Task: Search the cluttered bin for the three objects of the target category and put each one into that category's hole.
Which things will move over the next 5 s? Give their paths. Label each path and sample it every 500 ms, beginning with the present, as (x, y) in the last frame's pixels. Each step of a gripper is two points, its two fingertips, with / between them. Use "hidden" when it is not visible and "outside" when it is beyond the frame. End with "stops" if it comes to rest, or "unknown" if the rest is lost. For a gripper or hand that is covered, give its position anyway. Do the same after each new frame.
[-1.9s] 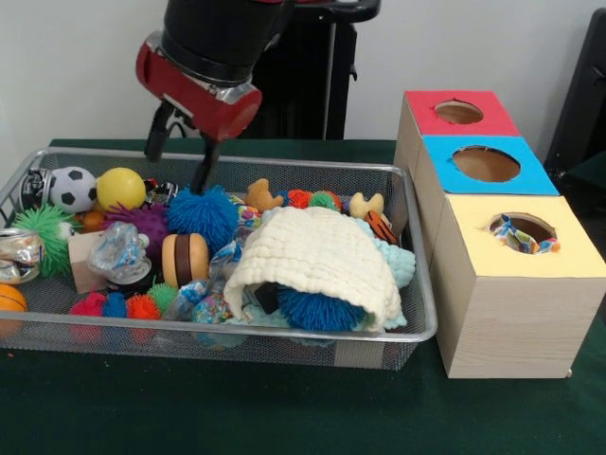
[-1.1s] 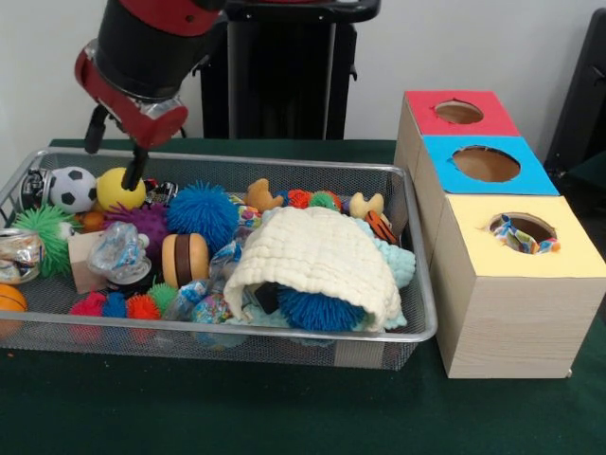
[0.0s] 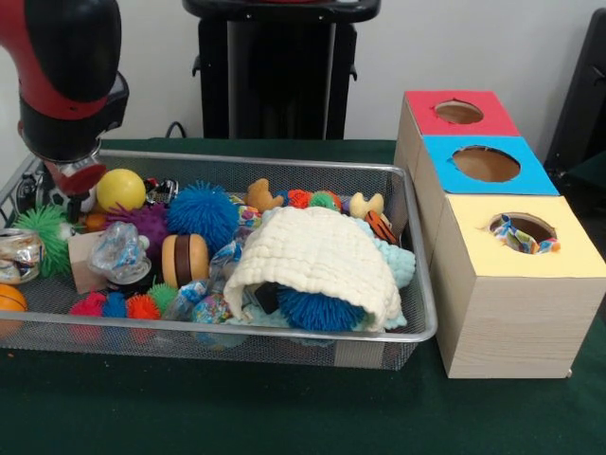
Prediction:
small soccer ball: (73, 192) (80, 190) (124, 194) (159, 187) (158, 186) (117, 191) (90, 191) stops
yellow smiley ball: (120, 191) (126, 190) (169, 186) (200, 176) (208, 175) stops
gripper: (65, 213)/(46, 189) (63, 220)/(45, 197) (98, 232)/(80, 211) (145, 226)/(125, 207) (162, 207)/(139, 188) (181, 199)/(154, 181) (182, 193)/(156, 174) (207, 175)/(181, 156) (254, 192)/(222, 175) (291, 223)/(256, 208) (268, 237)/(236, 221)

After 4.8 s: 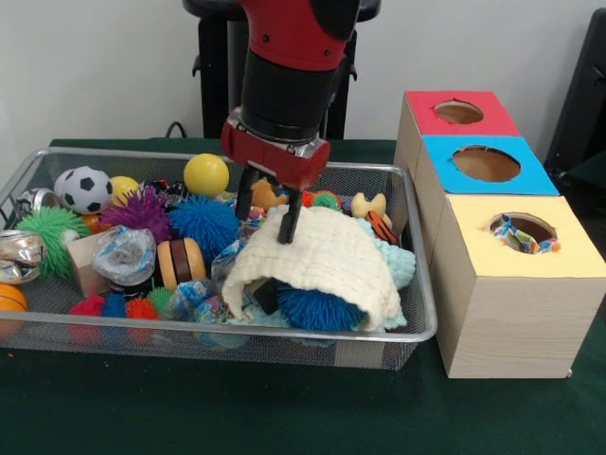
polka-dot cloth: (241, 209) (241, 209) (241, 209) (241, 209) (241, 209) (241, 209) (241, 211) (240, 211) (240, 211) (238, 207) (235, 197)
gripper: (272, 236)/(240, 221) (248, 231)/(218, 214) (245, 215)/(217, 197) (256, 204)/(228, 186) (254, 214)/(229, 195) (258, 220)/(235, 202) (253, 221)/(231, 202) (251, 223)/(230, 204) (239, 214)/(239, 214) (238, 209)/(238, 209) (233, 187)/(233, 187)

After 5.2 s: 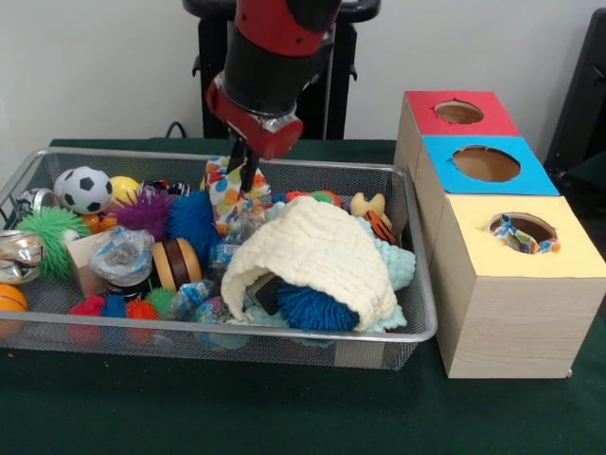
polka-dot cloth: (234, 193) (223, 182) (275, 136) (313, 136) (390, 166) (482, 192) (537, 198) (531, 214) (507, 222) (486, 215) (470, 204)
yellow smiley ball: (218, 186) hidden (226, 196) stops
gripper: (230, 181)/(230, 181) (231, 157)/(231, 157) (285, 103)/(285, 103) (316, 96)/(316, 96) (399, 127)/(399, 127) (513, 158)/(513, 158) (581, 161)/(581, 161) (548, 178)/(548, 178) (521, 196)/(521, 196) (495, 188)/(495, 188) (477, 183)/(477, 183)

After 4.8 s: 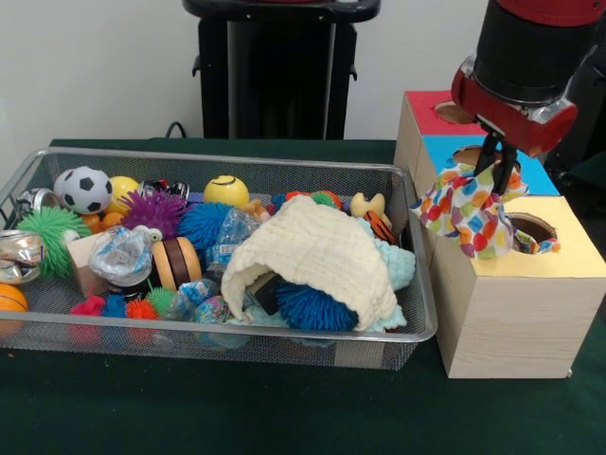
polka-dot cloth: (470, 206) (470, 199) (478, 196) (496, 213) (517, 215) (534, 204) (527, 229) (510, 247) (508, 247) (506, 243) (497, 232)
gripper: (481, 184)/(481, 184) (475, 182)/(475, 182) (493, 169)/(493, 169) (511, 189)/(511, 189) (531, 205)/(531, 205) (554, 172)/(554, 172) (549, 210)/(549, 210) (530, 243)/(530, 243) (529, 241)/(529, 241) (528, 237)/(528, 237) (514, 224)/(514, 224)

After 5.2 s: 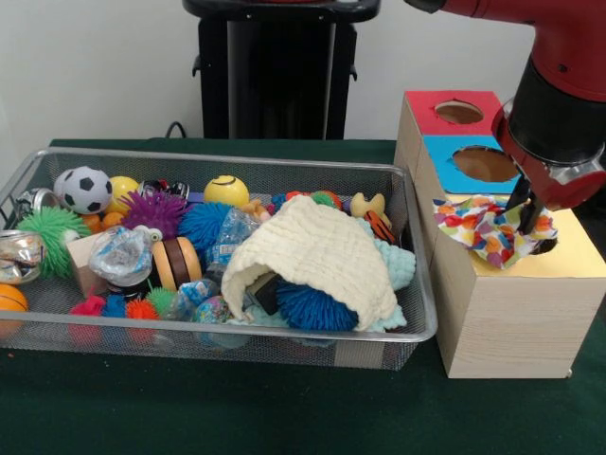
polka-dot cloth: (493, 228) (491, 225) (502, 225) (504, 226) (504, 228) (507, 232) stops
gripper: (511, 220)/(511, 220) (504, 216)/(504, 216) (514, 244)/(514, 244) (513, 248)/(513, 248) (510, 256)/(510, 256) (502, 265)/(502, 265) (497, 272)/(497, 272) (496, 273)/(493, 269) (495, 273)/(492, 269) (493, 273)/(493, 273) (490, 273)/(490, 273)

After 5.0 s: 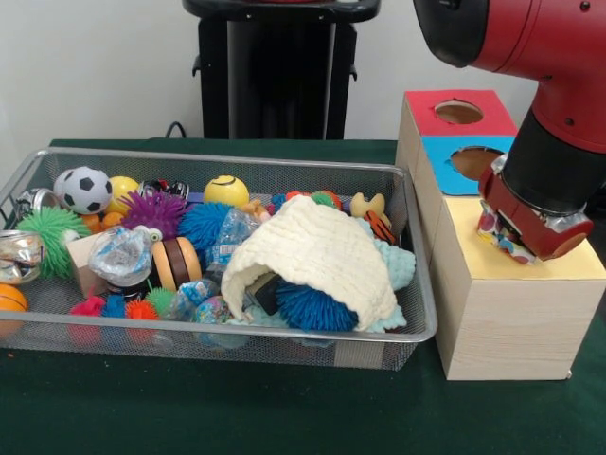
polka-dot cloth: (506, 236) (505, 235) (498, 235) (499, 234) (497, 232) (495, 230) (495, 230) (492, 228) (492, 219) stops
gripper: (490, 273)/(490, 273) (489, 272)/(489, 272) (480, 271)/(480, 271) (487, 270)/(487, 270) (497, 262)/(497, 262) (487, 264)/(487, 264) (487, 265)/(487, 265) (488, 262)/(488, 262) (492, 249)/(484, 243) (504, 251)/(479, 236) (487, 244)/(485, 243)

